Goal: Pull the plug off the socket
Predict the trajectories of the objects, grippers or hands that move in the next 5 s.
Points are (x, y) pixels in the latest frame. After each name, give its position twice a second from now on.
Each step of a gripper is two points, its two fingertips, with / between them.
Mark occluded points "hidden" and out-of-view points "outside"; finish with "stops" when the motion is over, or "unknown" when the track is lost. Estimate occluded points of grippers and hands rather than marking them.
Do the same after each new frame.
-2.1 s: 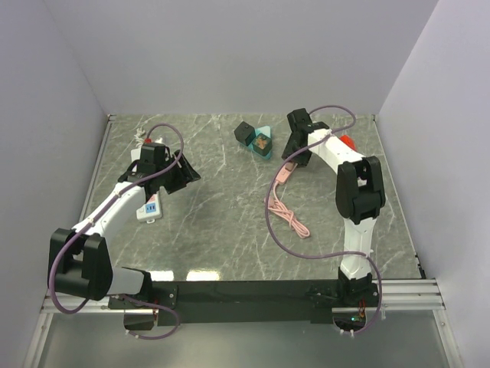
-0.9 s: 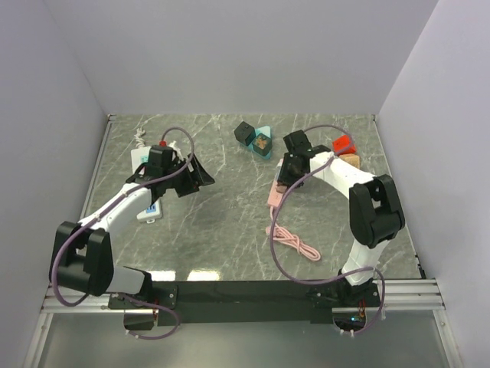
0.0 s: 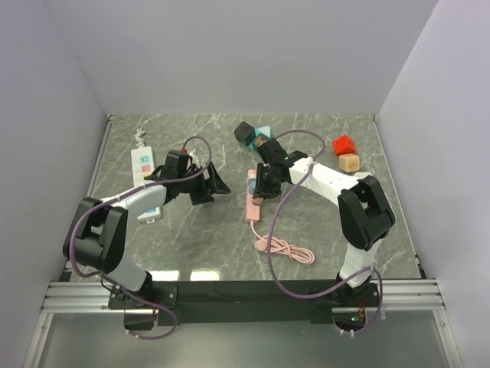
pink power strip: (253, 196) (253, 196) (253, 196) (253, 196) (253, 196) (248, 195) (245, 192) (247, 189) (245, 187) stops
dusty pink plug: (257, 199) (255, 198) (254, 198) (254, 198) (254, 198) (253, 198) (252, 196) (256, 194) (273, 187) (306, 177) (329, 174)
robot's left gripper: (214, 199)/(230, 191) (218, 202)/(235, 194) (231, 201)/(249, 195) (225, 201)/(242, 195) (224, 207)/(240, 201) (235, 209)/(250, 204) (241, 210)/(249, 208) (243, 209)/(248, 207) (240, 205)/(245, 204) stops
robot's right gripper: (255, 197)/(262, 198) (249, 190)/(271, 193) (259, 178)/(281, 181) (249, 192)/(268, 193) (252, 201)/(259, 201) (247, 197)/(254, 199) (246, 194)/(252, 197) (251, 194)/(257, 197) (261, 186)/(267, 190) (316, 169)/(319, 174) (325, 167)/(333, 181)

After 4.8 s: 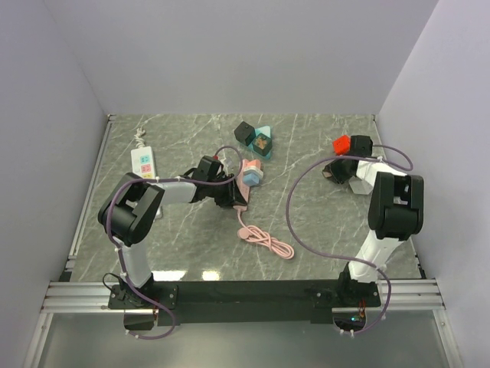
light blue plug: (251, 179) (251, 179) (251, 179) (251, 179) (251, 179) (251, 179) (251, 179) (254, 178) (269, 176) (282, 178) (298, 173)
robot's right gripper: (325, 171)/(329, 177) (320, 166)/(331, 184) (265, 172)/(281, 182) (248, 178)/(265, 186) (243, 179)/(260, 187) (243, 177)/(259, 185) (242, 177)/(254, 185) (246, 178)/(254, 184) (260, 173)/(267, 180) (280, 168)/(287, 176) (294, 167)/(304, 180)

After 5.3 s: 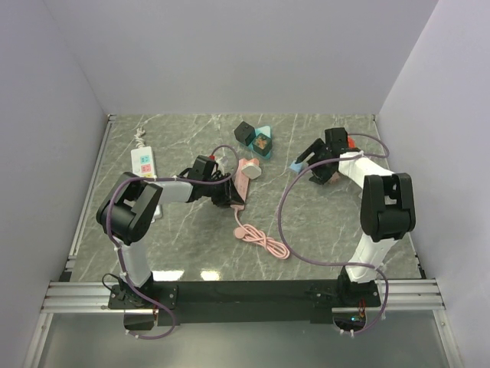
robot's right gripper: (297, 163)/(310, 178) (285, 157)/(299, 171) (261, 158)/(277, 170) (245, 169)/(262, 180) (244, 169)/(261, 179) (252, 172)/(271, 173) (256, 170)/(275, 168) stops

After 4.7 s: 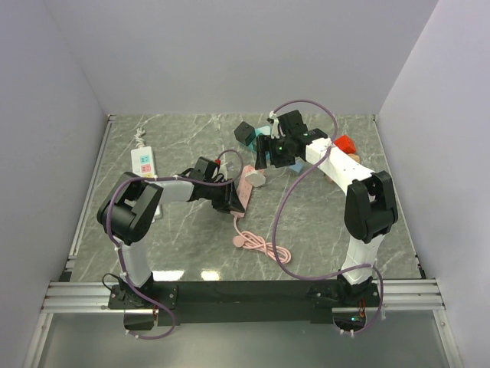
white plug: (256, 179) (256, 179) (256, 179) (256, 179) (256, 179) (256, 180) (256, 180) (255, 181) (257, 184) (261, 187) (265, 187)
robot's right gripper: (256, 168)/(275, 166) (258, 167)/(276, 165) (260, 166)/(279, 164) (258, 155)/(277, 152) (248, 174)/(264, 167) (250, 177)/(257, 174) (247, 181)/(256, 177) (250, 186)/(255, 184) (255, 187)/(259, 184) (259, 190)/(263, 188) (265, 187)/(269, 184)

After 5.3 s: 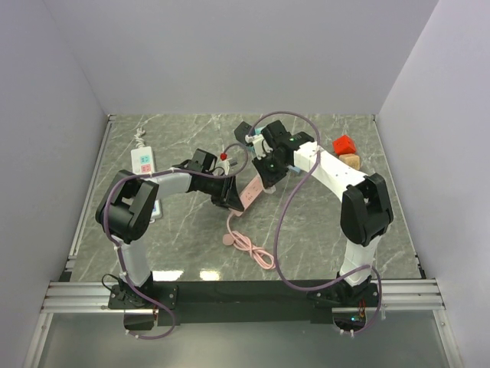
pink power strip: (250, 192) (232, 189) (231, 189) (231, 189) (233, 191) (234, 192) (235, 193) (236, 196) (237, 202) (243, 202) (237, 200)
white plug: (268, 186) (263, 192) hidden (292, 163) hidden hidden (276, 169) (276, 169) (276, 169) hidden (276, 169)
salmon orange plug: hidden (245, 172) (244, 172) (244, 171) (244, 172) (245, 174) (245, 175) (245, 178) (247, 182) (256, 184) (290, 162)
dark green patterned cube adapter: hidden hidden (262, 144) (262, 144) (262, 144) (261, 144) (258, 143) (255, 144) (252, 146) stops
robot's left gripper: (238, 210)/(242, 209) (227, 211)/(232, 209) (226, 211)/(231, 210) (227, 212)/(232, 210) (228, 212)/(233, 210) (231, 214)/(237, 213) (233, 216)/(239, 214) (230, 211)/(243, 208) (236, 205)/(240, 203) (240, 205)/(245, 204) (236, 203)/(241, 201)
robot's right gripper: (266, 187)/(269, 185) (262, 194)/(265, 192) (298, 161)/(302, 161) (295, 159)/(304, 165) (278, 148)/(294, 158) (244, 166)/(259, 175) (241, 171)/(246, 174) (240, 175)/(245, 177) (241, 180)/(246, 183) (253, 180)/(258, 183) (287, 159)/(291, 164)

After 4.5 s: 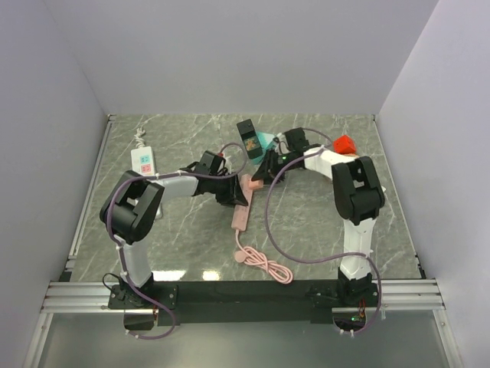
pink power strip: (243, 202) (237, 200) (235, 201) (237, 201) (275, 193) (288, 191) (281, 196) stops
white plug: hidden (276, 169) (276, 169) (276, 168) (283, 165) stops
salmon orange plug: (256, 184) (290, 163) (293, 153) (286, 143) (286, 143) (286, 143) (286, 143) (286, 143) hidden hidden hidden
teal triangular socket: (260, 145) (260, 145) (260, 145) (260, 145) (260, 145) (260, 145) (260, 145) (260, 145) (260, 145) (258, 145) (237, 154)
black cube adapter: (246, 129) (246, 129) (246, 129) (246, 129) (246, 129) (246, 129) (246, 129) (246, 129) (246, 129) hidden (231, 139)
robot's left gripper: (240, 205)/(245, 204) (236, 203)/(241, 201) (234, 203)/(239, 202) (234, 204)/(239, 202) (279, 193)/(283, 191) (287, 195)/(293, 191) (271, 190)/(287, 184) (217, 165)/(232, 154) (203, 178)/(218, 165) (196, 180)/(212, 167) (197, 188)/(212, 174)
robot's right gripper: (253, 180)/(258, 183) (287, 159)/(291, 163) (297, 147)/(305, 158) (310, 130)/(323, 146) (311, 142)/(325, 157) (311, 139)/(326, 155) (308, 130)/(324, 144) (259, 134)/(280, 139) (245, 145)/(268, 142) (247, 150)/(261, 147) (236, 153)/(249, 154)

